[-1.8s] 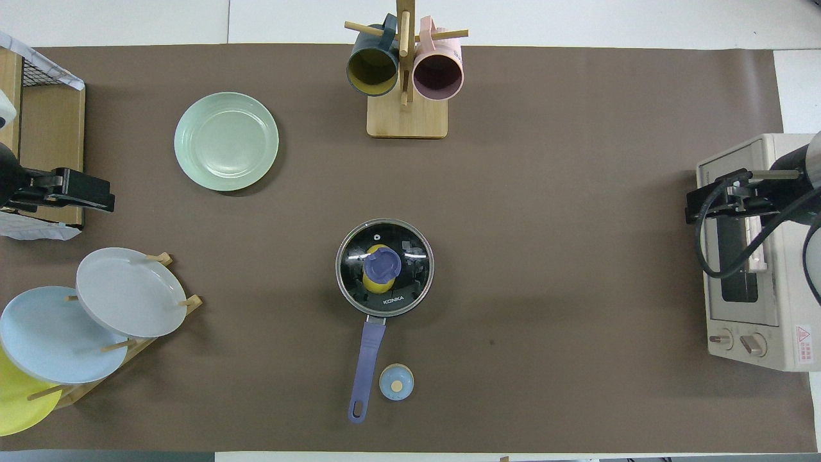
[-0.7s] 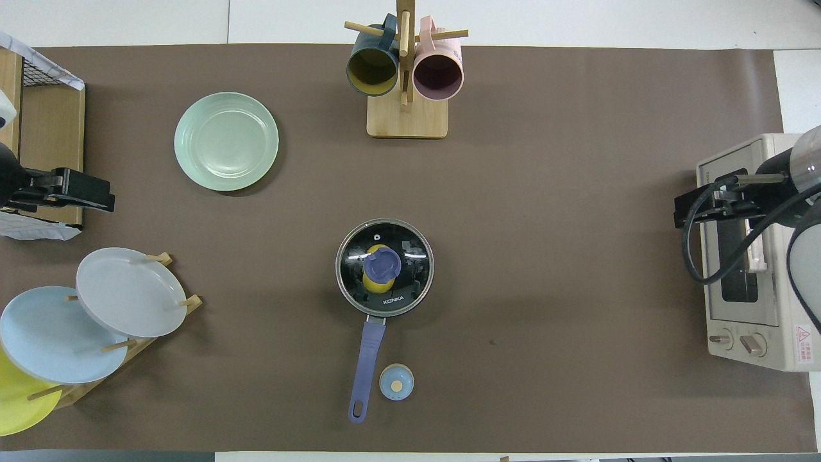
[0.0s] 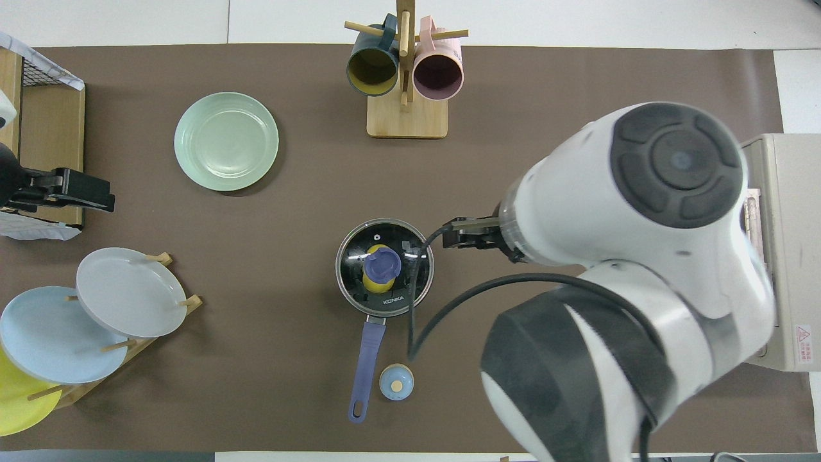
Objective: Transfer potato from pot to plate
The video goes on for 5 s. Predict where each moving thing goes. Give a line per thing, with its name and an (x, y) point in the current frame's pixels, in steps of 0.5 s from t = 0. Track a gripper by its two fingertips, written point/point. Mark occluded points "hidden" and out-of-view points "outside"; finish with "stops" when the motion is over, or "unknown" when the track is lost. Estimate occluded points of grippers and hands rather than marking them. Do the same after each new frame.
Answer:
glass lid with blue knob: (385, 267) hidden (385, 267) (385, 267) (385, 267) (385, 267) (406, 250) (483, 209) (567, 203) (580, 214) (593, 226)
robot's left gripper: (101, 201)/(28, 202) (101, 201)/(28, 202) (101, 201)/(28, 202) (101, 201)/(28, 202) (101, 201)/(28, 202) (101, 201)/(28, 202) (104, 201)/(30, 202) (117, 202)/(44, 200) (239, 207)/(169, 201) (368, 263)/(309, 255) (398, 266)/(348, 261)
robot's right gripper: (471, 246)/(407, 249) (404, 247)/(348, 253) (399, 250)/(348, 258) (405, 254)/(354, 262) (406, 258)/(361, 265) (401, 259)/(366, 264) (407, 246)/(371, 253) (506, 186)/(469, 196) (596, 189)/(563, 201) (621, 216)/(592, 228) (635, 212)/(592, 230)

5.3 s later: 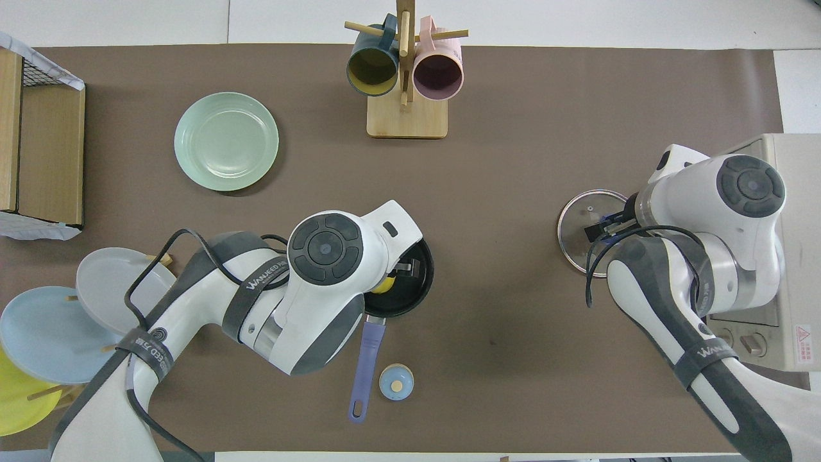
yellow potato: (380, 268) (380, 268) (380, 268) hidden hidden hidden hidden (204, 123) (217, 128) stops
robot's left gripper: (399, 264)/(349, 260) (399, 265)/(351, 262) (405, 273)/(359, 271) (403, 275)/(364, 272) (396, 272)/(369, 270) (341, 212)/(307, 215) (208, 135)/(175, 138) (216, 128)/(189, 130) (226, 133)/(200, 134) (226, 129)/(182, 130) (132, 111)/(72, 115)
robot's right gripper: (651, 204)/(603, 221) (720, 199)/(653, 211) (747, 205)/(678, 214) (754, 209)/(684, 217) (771, 213)/(701, 218) (775, 213)/(704, 218) (786, 214)/(714, 217) stops

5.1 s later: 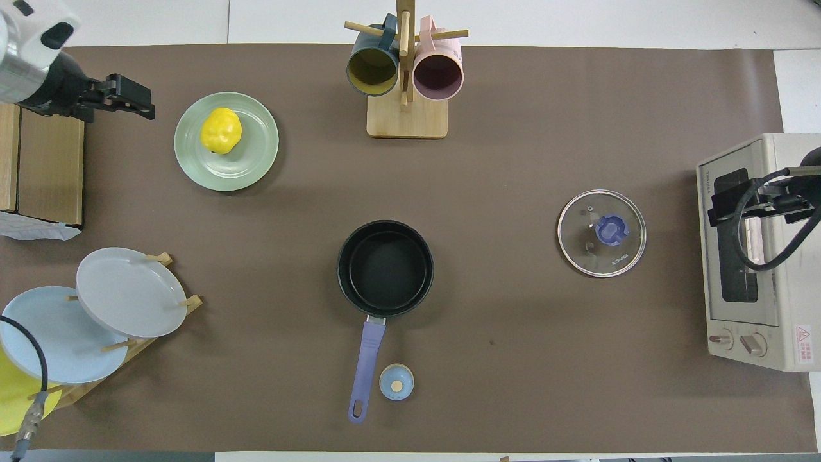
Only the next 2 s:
robot's left gripper: (109, 118)/(46, 122) (90, 198)/(20, 202) (97, 208)/(25, 208) (94, 200)/(20, 199) (94, 201)/(20, 200)

